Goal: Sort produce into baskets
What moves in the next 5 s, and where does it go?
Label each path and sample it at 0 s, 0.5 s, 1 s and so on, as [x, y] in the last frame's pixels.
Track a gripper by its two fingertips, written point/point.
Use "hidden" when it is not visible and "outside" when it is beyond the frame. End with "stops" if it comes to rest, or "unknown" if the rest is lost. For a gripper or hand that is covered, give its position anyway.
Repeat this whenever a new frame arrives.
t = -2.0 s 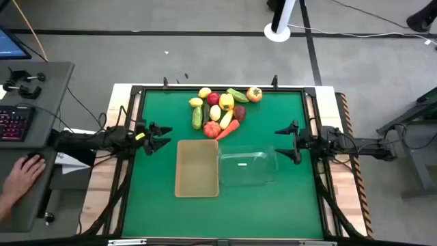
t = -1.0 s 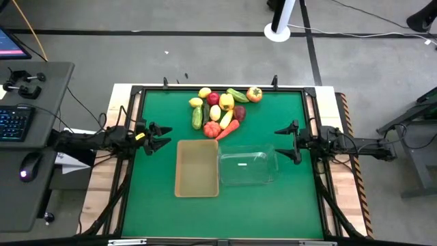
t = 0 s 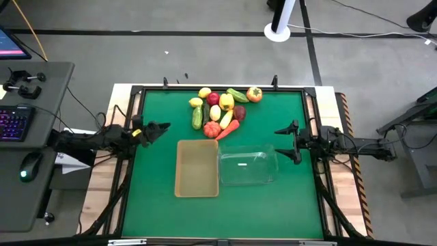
light green bitter gourd: [197, 118] [197, 118] [197, 118] [197, 118] [197, 118] [197, 124] [198, 137] [199, 150] [199, 155] [199, 157] [199, 159]
robot's left gripper: [170, 125]/[167, 129] [170, 104]/[170, 107] [183, 105]/[197, 107] [191, 117]/[205, 118] [190, 109]/[204, 112] [189, 116]/[202, 120] [194, 112]/[199, 114] [199, 143]/[203, 150] [201, 161]/[205, 168] [203, 156]/[206, 163] [197, 157]/[201, 166]

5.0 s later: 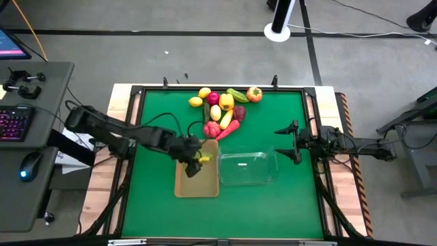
light green bitter gourd: [199, 159] [203, 181] [204, 186] stops
small red pumpkin: [212, 129] [212, 129] [212, 129] [212, 129] [212, 129] [212, 129] [208, 139] [203, 152] [194, 166] [197, 170] [197, 170]
robot's left gripper: [197, 157]/[201, 166] [208, 129]/[214, 141] [211, 118]/[220, 125] [208, 120]/[219, 128] [206, 125]/[218, 132] [206, 124]/[216, 131] [209, 112]/[216, 118] [199, 146]/[203, 154] [192, 158]/[200, 167] [202, 132]/[208, 142] [195, 109]/[201, 118]
robot's right gripper: [275, 149]/[274, 133] [275, 149]/[274, 133] [274, 145]/[276, 127] [274, 145]/[276, 128] [274, 145]/[276, 128] [274, 145]/[276, 128] [274, 145]/[276, 128] [277, 138]/[275, 132] [297, 121]/[286, 117] [283, 107]/[276, 106] [236, 127]/[244, 122]

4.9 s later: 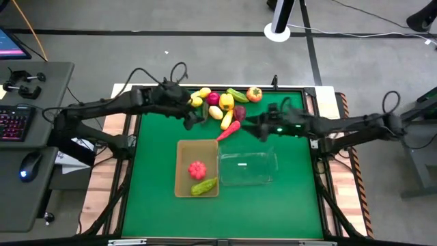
orange-red carrot: [229, 131] [229, 131] [230, 130] [231, 131] [234, 135] [231, 131] [212, 157] [210, 159] [207, 159] stops
robot's left gripper: [197, 110]/[204, 119] [185, 100]/[193, 109] [178, 91]/[188, 100] [178, 92]/[188, 101] [177, 92]/[187, 101] [184, 97]/[192, 106] [193, 97]/[201, 104] [194, 103]/[202, 110] [192, 102]/[200, 109] [186, 97]/[196, 104] [176, 86]/[187, 91]
robot's right gripper: [240, 126]/[244, 119] [227, 124]/[241, 124] [230, 124]/[243, 128] [233, 124]/[244, 127] [234, 128]/[242, 130] [231, 115]/[236, 114] [207, 144]/[211, 140] [201, 156]/[206, 151] [200, 142]/[206, 138] [217, 127]/[231, 125] [223, 120]/[236, 122]

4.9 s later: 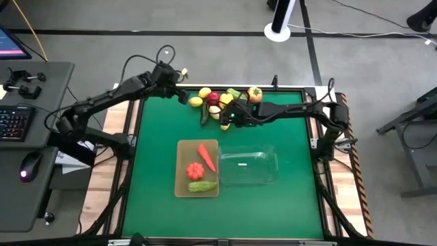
yellow corn cob: [227, 120] [227, 120] [227, 120] [227, 122] [220, 128] [210, 146] [207, 161] [208, 171] [209, 180] stops
robot's left gripper: [178, 88]/[189, 93] [172, 86]/[183, 90] [170, 89]/[182, 92] [178, 95]/[188, 99] [191, 100]/[200, 105] [199, 93]/[207, 96] [205, 90]/[210, 93] [205, 88]/[210, 91] [203, 91]/[209, 95] [175, 94]/[187, 97] [189, 91]/[197, 98]
robot's right gripper: [222, 120]/[236, 121] [221, 122]/[234, 124] [222, 120]/[234, 124] [225, 124]/[229, 125] [217, 126]/[220, 125] [209, 154]/[212, 152] [206, 161]/[208, 158] [205, 167]/[208, 161] [201, 156]/[208, 145] [219, 101]/[229, 97] [224, 94]/[235, 93]

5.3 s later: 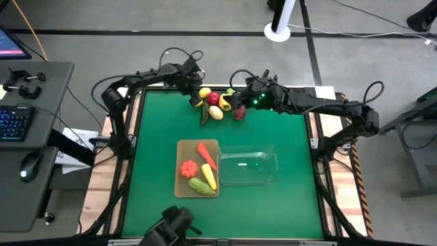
yellow lemon: [196, 102] [195, 102] [193, 100] [202, 108] [222, 145] [241, 176] [248, 175] stops
robot's left gripper: [193, 93]/[198, 102] [193, 95]/[199, 103] [190, 97]/[193, 100] [200, 109]/[203, 113] [229, 154]/[231, 159] [239, 151]/[242, 163] [203, 96]/[213, 103] [201, 102]/[210, 108] [200, 102]/[209, 108] [199, 108]/[208, 113] [198, 106]/[201, 107]
robot's right gripper: [224, 96]/[235, 94] [224, 95]/[235, 95] [222, 101]/[231, 100] [237, 103]/[244, 98] [252, 116]/[258, 105] [255, 126]/[261, 114] [254, 110]/[265, 104] [249, 104]/[262, 102] [251, 103]/[265, 103] stops

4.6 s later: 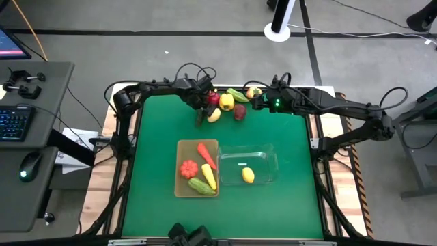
orange-red carrot: [206, 155] [206, 155] [206, 155] [206, 155] [201, 157] [194, 159] stops
dark green cucumber: [201, 115] [197, 105] [195, 122] [199, 146] [205, 156] stops
robot's left gripper: [199, 107]/[207, 112] [199, 99]/[202, 101] [208, 110]/[210, 112] [199, 143]/[203, 149] [194, 153]/[200, 158] [192, 150]/[202, 160] [192, 128]/[202, 138] [195, 108]/[204, 116] [206, 107]/[214, 114] [210, 110]/[218, 117] [211, 116]/[217, 121]
robot's right gripper: [251, 101]/[265, 103] [251, 102]/[265, 102] [248, 104]/[261, 102] [245, 115]/[257, 109] [245, 121]/[256, 113] [245, 121]/[256, 113] [246, 113]/[258, 108] [248, 104]/[261, 102] [250, 101]/[263, 100] stops

